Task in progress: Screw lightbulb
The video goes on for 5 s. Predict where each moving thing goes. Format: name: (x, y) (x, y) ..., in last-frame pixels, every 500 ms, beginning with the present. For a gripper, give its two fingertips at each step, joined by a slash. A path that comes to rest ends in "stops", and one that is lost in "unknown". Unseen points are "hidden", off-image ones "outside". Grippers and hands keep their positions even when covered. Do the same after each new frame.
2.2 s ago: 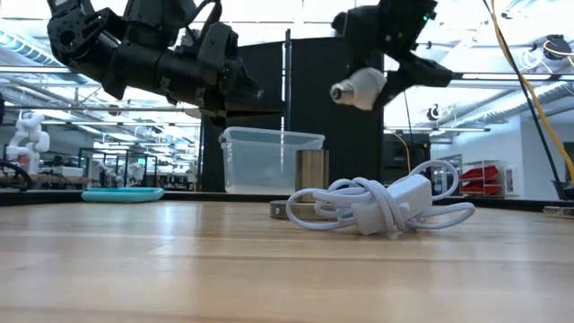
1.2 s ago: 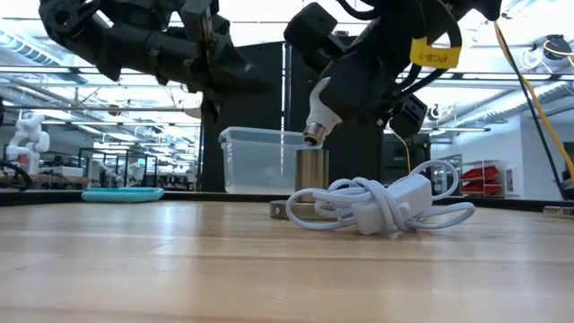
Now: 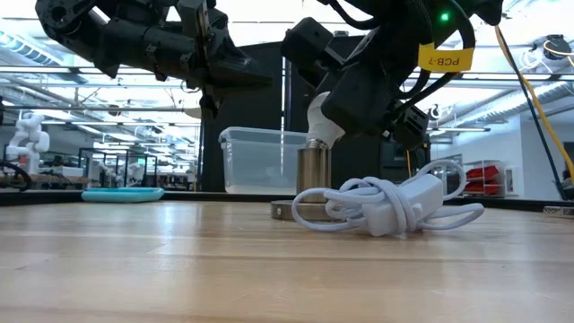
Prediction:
white light bulb: (327, 120) (325, 119) (323, 117) (322, 115) (322, 115) (319, 114) (315, 111) stops
robot's left gripper: (271, 77)/(271, 73) (271, 78)/(271, 73) (271, 78)/(271, 73) (271, 78)/(271, 73) (271, 78)/(271, 73) (271, 78)/(271, 74) (270, 79)/(271, 75) (270, 80)/(271, 75) (270, 80)/(271, 75) (270, 78)/(270, 74) (264, 52)/(264, 51)
robot's right gripper: (337, 140)/(303, 112) (336, 139)/(301, 110) (333, 136)/(299, 105) (332, 136)/(297, 105) (332, 135)/(296, 105) (329, 131)/(294, 101) (324, 124)/(289, 92) (321, 119)/(287, 85) (332, 112)/(305, 74) (387, 125)/(382, 98) (410, 138)/(410, 137)

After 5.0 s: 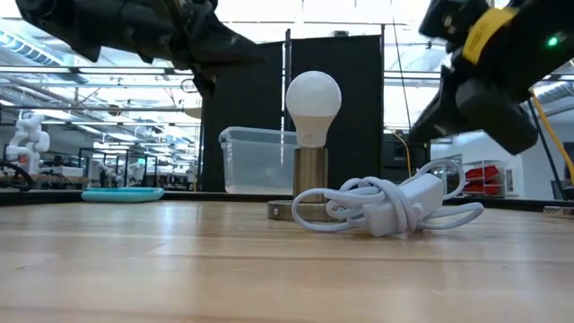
white light bulb: (313, 109) (313, 109) (313, 109) (309, 115) (309, 117) (311, 118) (326, 126) (327, 124) (323, 125) stops
bundled white cord with switch: (387, 202) (387, 202) (387, 202) (370, 200) (364, 199) stops
robot's left gripper: (264, 52)/(264, 51) (275, 74)/(275, 74) (283, 89)/(283, 89) (285, 99)/(285, 99) (285, 106)/(285, 106) (285, 106)/(285, 106) (280, 98)/(280, 98) (280, 99)/(280, 99) (282, 95)/(282, 95) (285, 89)/(285, 89) (285, 108)/(285, 107)
robot's right gripper: (410, 138)/(410, 137) (386, 80)/(386, 80) (335, 88)/(335, 88) (319, 97)/(319, 97) (315, 100)/(315, 100) (310, 99)/(310, 99) (309, 102)/(309, 102) (322, 112)/(322, 112) (343, 143)/(343, 143) (341, 131)/(341, 131) (337, 128)/(337, 128)

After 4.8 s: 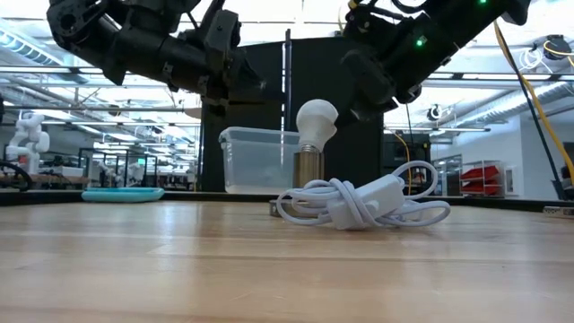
white light bulb: (317, 127) (323, 126) (323, 126) (309, 127) (319, 127) (309, 127) (309, 127) (305, 127) (304, 125) (306, 123) (309, 121)
robot's left gripper: (285, 93)/(285, 93) (291, 111)/(291, 111) (295, 111)/(295, 111) (293, 116)/(293, 116) (293, 118)/(293, 118) (293, 117)/(293, 117) (296, 140)/(296, 140) (299, 131)/(299, 131) (291, 153)/(291, 153) (296, 135)/(296, 135) (297, 133)/(297, 133)
robot's right gripper: (336, 125)/(336, 125) (356, 147)/(356, 147) (342, 139)/(342, 139) (337, 137)/(337, 137) (339, 144)/(339, 144) (328, 137)/(328, 137) (326, 143)/(326, 143) (319, 138)/(319, 138) stops

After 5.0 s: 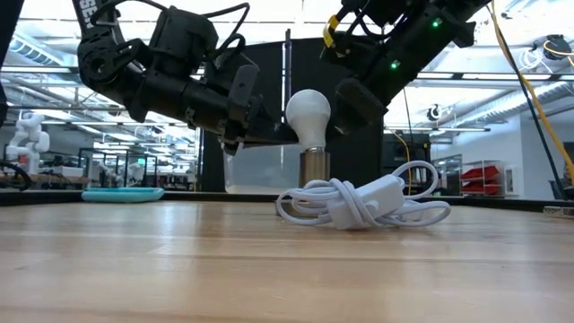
robot's left gripper: (297, 133)/(297, 133) (298, 129)/(298, 129) (299, 126)/(299, 126) (298, 128)/(298, 128) (297, 132)/(297, 132) (284, 114)/(284, 114) (290, 84)/(290, 84) (291, 85)/(291, 85) (290, 89)/(290, 89) (291, 96)/(291, 96) (294, 88)/(294, 88)
robot's right gripper: (318, 140)/(318, 140) (319, 139)/(319, 139) (328, 146)/(328, 146) (344, 148)/(344, 148) (355, 155)/(355, 155) (344, 146)/(344, 146) (338, 126)/(338, 126) (331, 117)/(331, 117) stops

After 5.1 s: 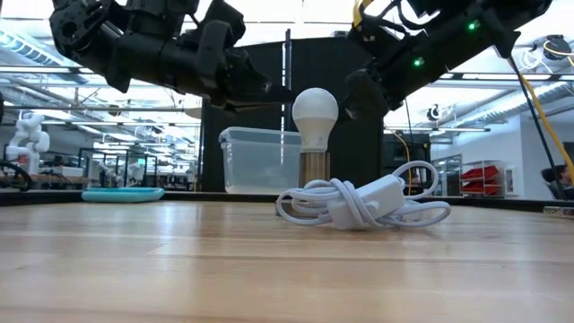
white light bulb: (315, 120) (316, 121) (308, 119) (308, 120) (308, 120) (308, 121) (308, 122) (305, 121) (305, 121) (302, 120) (296, 118)
metal lamp socket base: (315, 187) (316, 187) (314, 186) (311, 186) (309, 187) (309, 187) (308, 187) (305, 187) (305, 187) (302, 187) (295, 187)
robot's left gripper: (294, 92)/(294, 92) (293, 100)/(293, 100) (289, 113)/(289, 113) (285, 117)/(285, 117) (285, 81)/(285, 81) (292, 98)/(292, 98) (287, 114)/(287, 114) (283, 123)/(283, 123) (281, 86)/(281, 86) (282, 85)/(282, 85) (289, 100)/(289, 100)
robot's right gripper: (329, 118)/(329, 118) (331, 115)/(331, 115) (332, 109)/(332, 109) (342, 113)/(342, 113) (332, 108)/(332, 108) (321, 106)/(321, 106) (327, 105)/(327, 105) (333, 106)/(333, 106) (335, 121)/(335, 121) (315, 108)/(315, 108) (312, 111)/(312, 111)

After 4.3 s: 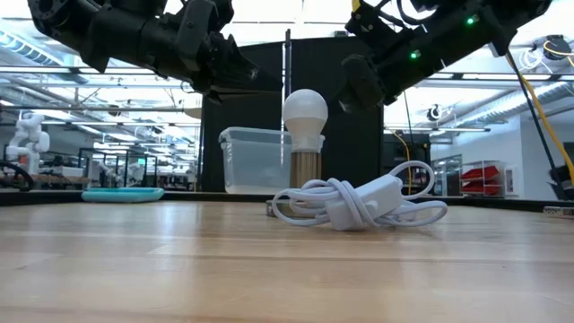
white light bulb: (305, 121) (299, 119) (292, 117) (286, 115) (285, 115) (289, 116) (296, 117) stops
metal lamp socket base: (305, 187) (298, 187) (291, 187) (283, 187) (282, 187) (287, 187) (295, 187) stops
robot's left gripper: (281, 83)/(281, 83) (287, 98)/(287, 98) (288, 106)/(288, 106) (275, 127)/(275, 127) (274, 88)/(274, 88) (272, 84)/(272, 84) (276, 92)/(276, 92) (274, 106)/(274, 106) (273, 96)/(273, 96) (274, 78)/(274, 78) (277, 99)/(277, 99)
robot's right gripper: (322, 111)/(322, 111) (311, 111)/(311, 111) (316, 113)/(316, 113) (322, 109)/(322, 109) (330, 114)/(330, 114) (314, 100)/(314, 100) (310, 97)/(310, 97) (319, 96)/(319, 96) (330, 111)/(330, 111) (318, 113)/(318, 113) (316, 105)/(316, 105)

